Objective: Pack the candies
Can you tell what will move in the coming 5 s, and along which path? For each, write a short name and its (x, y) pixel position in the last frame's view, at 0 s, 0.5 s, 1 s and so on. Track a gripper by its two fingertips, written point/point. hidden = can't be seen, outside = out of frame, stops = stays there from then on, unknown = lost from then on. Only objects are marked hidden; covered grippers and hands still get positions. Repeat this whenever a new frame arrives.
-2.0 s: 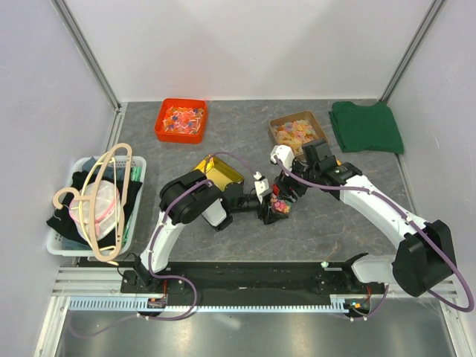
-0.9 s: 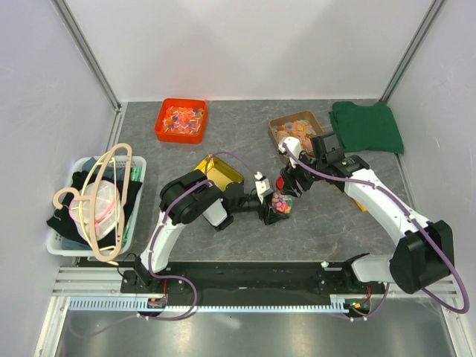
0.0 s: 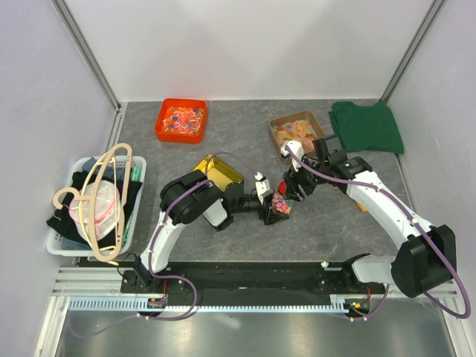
robot's right gripper: (284, 196)/(291, 184) (282, 195)/(289, 182) (281, 195)/(288, 183) (281, 203)/(291, 185) (284, 197)/(294, 178) (286, 179)/(296, 166) (282, 179)/(286, 174) (283, 182)/(285, 180) (287, 187)/(288, 185) (290, 189)/(291, 187) (293, 194)/(294, 192)

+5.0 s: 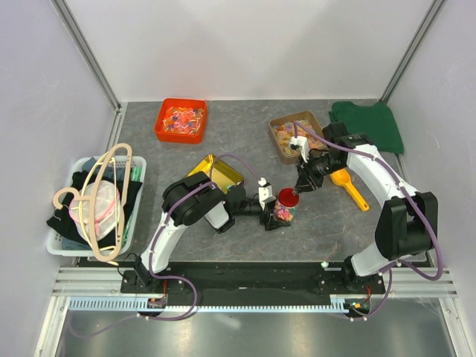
robot's right gripper: (293, 193)/(294, 191) (297, 200)/(298, 196) (296, 182)/(299, 175) (280, 183)/(281, 177) (279, 185)/(280, 183) (284, 185)/(284, 184) (289, 188)/(289, 186) (296, 195)/(297, 193) (289, 175)/(290, 171) (276, 180)/(277, 175) (278, 183)/(279, 181)

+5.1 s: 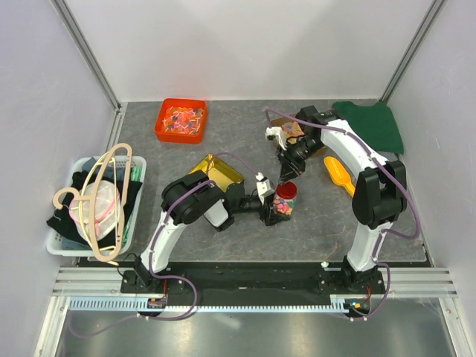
robot's right gripper: (279, 183)/(280, 181) (289, 185)/(290, 183) (295, 193)/(295, 191) (296, 188)/(297, 183) (278, 179)/(279, 171) (277, 185)/(278, 179) (279, 183)/(279, 181) (286, 183)/(286, 181) (293, 188)/(293, 186) (295, 191)/(296, 186) (279, 179)/(280, 172)

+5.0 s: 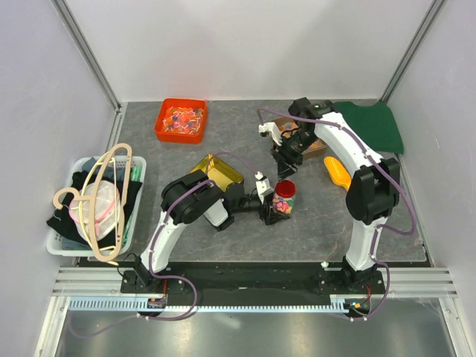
robot's right gripper: (278, 180)/(279, 173) (275, 186)/(276, 181) (281, 181)/(281, 180) (290, 184)/(290, 183) (295, 193)/(295, 191) (282, 176)/(283, 168) (277, 184)/(278, 178) (278, 183)/(278, 181) (284, 186)/(284, 184) (288, 189)/(289, 183) (291, 177)/(294, 168)

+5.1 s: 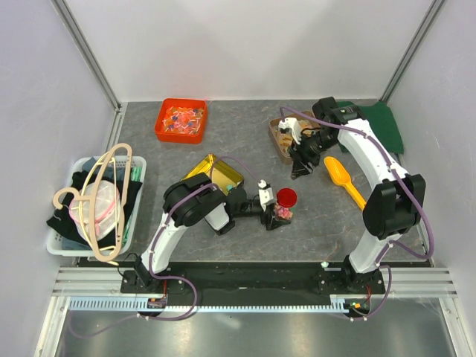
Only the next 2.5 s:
robot's left gripper: (287, 203)/(291, 222) (284, 205)/(290, 229) (268, 205)/(276, 228) (259, 195)/(267, 220) (243, 147)/(256, 172) (171, 107)/(195, 125)
robot's right gripper: (291, 177)/(294, 168) (295, 176)/(299, 161) (296, 176)/(302, 158) (303, 154)/(320, 138) (316, 131)/(340, 119) (351, 108)/(386, 102)

